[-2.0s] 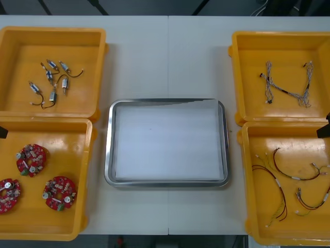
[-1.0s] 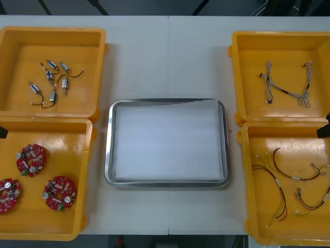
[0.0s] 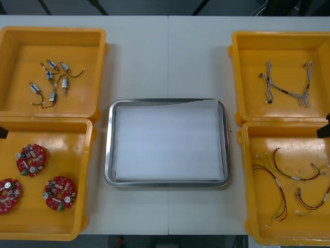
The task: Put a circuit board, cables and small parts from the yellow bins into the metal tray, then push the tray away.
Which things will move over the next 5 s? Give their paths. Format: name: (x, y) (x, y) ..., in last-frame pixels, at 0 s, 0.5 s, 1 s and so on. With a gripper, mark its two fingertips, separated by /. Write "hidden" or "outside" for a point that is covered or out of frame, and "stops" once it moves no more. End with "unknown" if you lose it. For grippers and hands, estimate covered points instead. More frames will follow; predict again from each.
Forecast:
red, black and yellow cable: (316, 201) (316, 201) (316, 201) (316, 201) (316, 201) (316, 201) (316, 201) (316, 200) (318, 198) (324, 187) (323, 164)
left gripper: (7, 134)/(0, 120) (4, 135)/(0, 121) outside outside outside outside outside (10, 176)/(3, 164) (15, 181)/(7, 170) (15, 185)/(9, 175) (15, 187)/(8, 177)
right gripper: (318, 134)/(327, 118) (325, 147)/(329, 132) outside outside (324, 185)/(329, 194) (316, 188)/(329, 198) (312, 191)/(326, 200) (316, 191)/(326, 199) (324, 187)/(329, 192) outside outside

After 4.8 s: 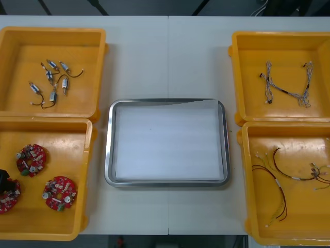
round red circuit board: (5, 196) (5, 196) (4, 197) (2, 196) (1, 192) hidden hidden (7, 136) (37, 135) (83, 135) (107, 145)
red, black and yellow cable: (325, 176) (319, 145) (312, 129) (306, 133) (305, 135) stops
left gripper: (14, 187)/(8, 177) (15, 187)/(9, 178) (15, 188)/(10, 180) (11, 188)/(8, 181) (9, 184)/(6, 178) (5, 171)/(3, 165) outside (21, 128)/(17, 121) (50, 126)/(46, 120) (93, 126)/(90, 121) (116, 137)/(113, 132)
right gripper: outside outside (318, 128)/(322, 134) (313, 131)/(317, 136) (311, 133)/(316, 139) stops

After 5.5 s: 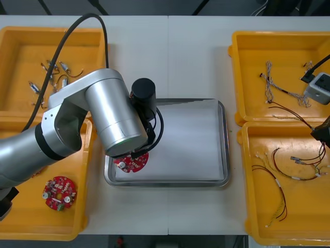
red, black and yellow cable: (305, 135) (305, 135) (305, 135) (305, 135) (304, 136) (289, 142) (241, 152) (205, 158) (189, 160) (179, 162) (182, 161)
left gripper: (139, 148)/(136, 144) (141, 149)/(136, 143) (143, 150)/(136, 142) (145, 141)/(132, 140) (139, 124)/(120, 132) (100, 91)/(76, 103) (66, 72)/(44, 84) (44, 60)/(23, 72) (35, 62)/(15, 73) (29, 60)/(10, 70) (28, 64)/(10, 75)
right gripper: (311, 133)/(316, 139) (311, 133)/(316, 139) (311, 133)/(316, 139) (311, 133)/(316, 139) (310, 134)/(315, 139) (295, 137)/(299, 143) (249, 146)/(251, 151) (212, 151)/(214, 156) (195, 153)/(197, 158) (185, 154)/(187, 159) (189, 151)/(193, 165)

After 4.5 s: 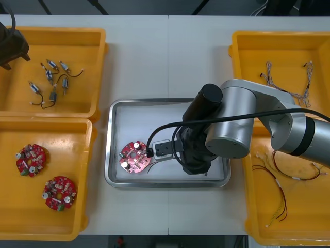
small silver motor with wire: (36, 91) (36, 91) (36, 91) (36, 91) (36, 91) (34, 93) (35, 91) (25, 87) (47, 89) (69, 92) (96, 99)
left gripper: (29, 60)/(10, 70) (28, 64)/(10, 75) (34, 73)/(16, 83) (46, 84)/(29, 93) (43, 87)/(27, 96) (38, 91)/(30, 95) (38, 88)/(32, 92) (28, 84)/(22, 87) (50, 86)/(43, 90) (71, 89)/(65, 92) (98, 96)/(92, 99)
right gripper: (185, 154)/(187, 159) (189, 151)/(193, 165) (202, 140)/(209, 157) (226, 118)/(236, 134) (256, 110)/(271, 109) (280, 90)/(303, 91) (297, 83)/(320, 88) (313, 70)/(329, 78) (310, 73)/(326, 82) (306, 75)/(322, 86) (303, 79)/(319, 89)

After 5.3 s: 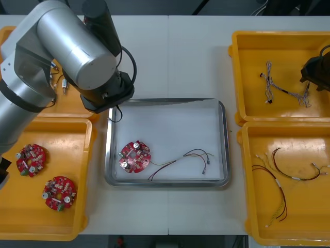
small silver motor with wire: (115, 107) (126, 124) (129, 127) stops
grey cable bundle: (308, 84) (308, 84) (308, 83) (309, 83) (315, 70) (318, 57) (316, 46) (314, 46) (312, 46) (313, 49) (314, 66)
grey cable bundle: (283, 90) (283, 90) (283, 90) (283, 90) (295, 86) (302, 81) (305, 76) (301, 73) (297, 70) (294, 73) (294, 84)
left gripper: (117, 103)/(111, 106) (128, 120)/(122, 123) (131, 123)/(125, 126) (132, 122)/(125, 125) (138, 120)/(123, 127) (124, 106)/(105, 118) (95, 85)/(74, 99) (70, 77)/(50, 90) (46, 69)/(26, 81) (27, 61)/(8, 73) (21, 53)/(1, 64)
right gripper: (302, 81)/(318, 90) (300, 87)/(316, 95) (301, 89)/(312, 95) (304, 88)/(309, 92) (317, 76)/(322, 79) (325, 63)/(329, 67) (327, 53)/(329, 57) (322, 52)/(326, 56) (317, 52)/(322, 55) (314, 56)/(320, 59) (312, 73)/(319, 77)

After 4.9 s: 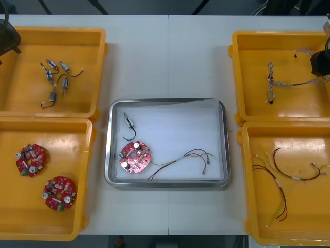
grey cable bundle: (316, 64) (304, 79) (304, 79) (304, 79) (304, 79) (304, 72) (303, 65) (302, 57) (279, 58) (250, 77) (212, 107)
small silver motor with wire: (48, 74) (48, 74) (48, 74) (48, 74) (48, 74) (48, 74) (48, 74) (48, 74) (47, 74) (42, 71) (44, 66)
left gripper: (20, 52)/(1, 64) (25, 55)/(6, 65) (35, 66)/(16, 75) (47, 73)/(30, 83) (53, 74)/(37, 82) (53, 74)/(40, 81) (53, 74)/(42, 79) (53, 74)/(44, 78) (51, 74)/(45, 78) (46, 71)/(40, 74) (47, 66)/(41, 69)
right gripper: (313, 72)/(319, 76) (305, 75)/(316, 82) (305, 77)/(319, 82) (293, 79)/(308, 83) (298, 85)/(307, 87) (300, 78)/(307, 80) (301, 68)/(307, 70) (302, 58)/(307, 60) (278, 58)/(283, 61) (247, 76)/(253, 79) (210, 106)/(214, 110)

